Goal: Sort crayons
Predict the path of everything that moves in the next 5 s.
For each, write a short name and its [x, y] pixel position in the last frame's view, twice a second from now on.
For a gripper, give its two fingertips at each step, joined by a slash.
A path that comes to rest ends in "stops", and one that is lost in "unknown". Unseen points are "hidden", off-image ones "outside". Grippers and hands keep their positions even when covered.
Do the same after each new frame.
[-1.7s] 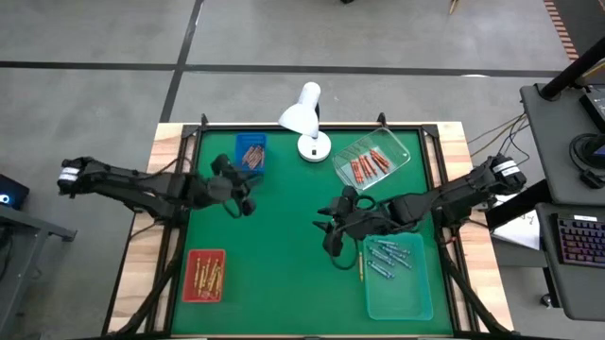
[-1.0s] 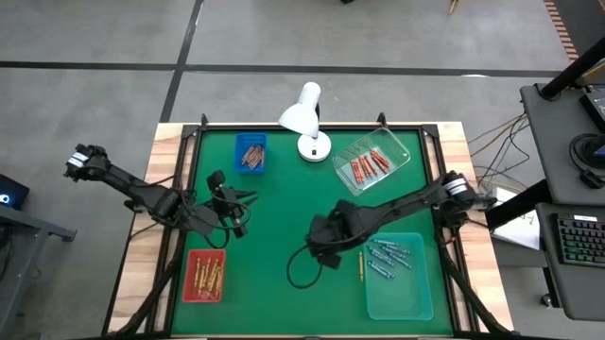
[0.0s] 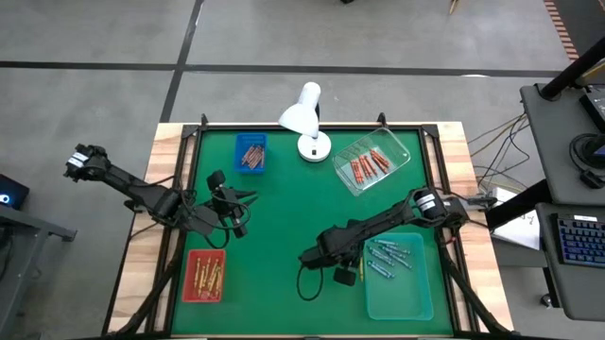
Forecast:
yellow crayon: [361, 266] [361, 266] [361, 266] [362, 266] [364, 266] [365, 266] [366, 266] [361, 269] [354, 272] [350, 274] [349, 275]
robot's right gripper: [359, 257]/[360, 253] [359, 258]/[359, 258] [360, 260]/[360, 260] [362, 259]/[362, 259] [362, 260]/[362, 260] [356, 255]/[356, 255] [368, 254]/[368, 254] [364, 256]/[364, 256] [351, 258]/[351, 258] [348, 268]/[351, 259] [340, 273]/[344, 264]

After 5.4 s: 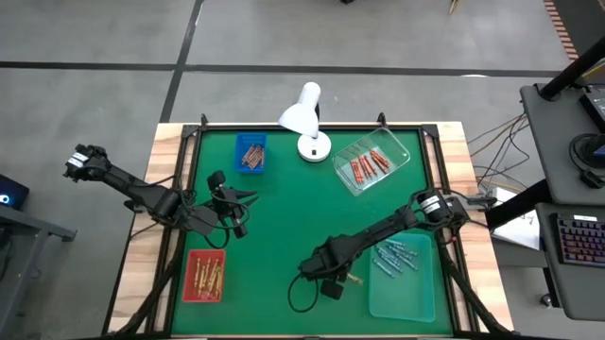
yellow crayon: [349, 276] hidden hidden [286, 264] [282, 264] [281, 258] [283, 252] hidden hidden hidden hidden
robot's left gripper: [257, 193]/[258, 196] [257, 193]/[259, 196] [278, 228]/[278, 232] [285, 249]/[283, 256] [294, 256]/[290, 267] [292, 260]/[291, 261] [289, 251]/[289, 252] [248, 240]/[248, 240] [203, 270]/[203, 270] [199, 269]/[201, 274] [257, 276]/[257, 282]
robot's right gripper: [339, 271]/[340, 269] [328, 252]/[328, 251] [291, 252]/[291, 251] [291, 266]/[291, 265] [281, 261]/[281, 261] [282, 261]/[282, 261] [287, 261]/[286, 251] [294, 258]/[293, 243] [294, 257]/[293, 242] [295, 258]/[294, 244] [308, 259]/[306, 246]

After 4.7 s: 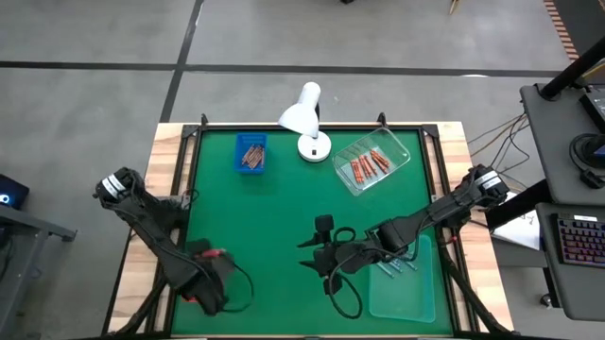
robot's left gripper: [211, 269]/[213, 274] [268, 268]/[267, 274] [269, 241]/[268, 247] [247, 216]/[247, 222] [236, 209]/[236, 214] [227, 197]/[228, 202] [235, 198]/[235, 203] [231, 184]/[233, 188] stops
robot's right gripper: [300, 261]/[298, 247] [319, 255]/[317, 243] [344, 241]/[342, 230] [361, 234]/[359, 223] [376, 227]/[374, 216] [392, 208]/[391, 198] [384, 210]/[384, 202] [383, 202]/[383, 194] stops

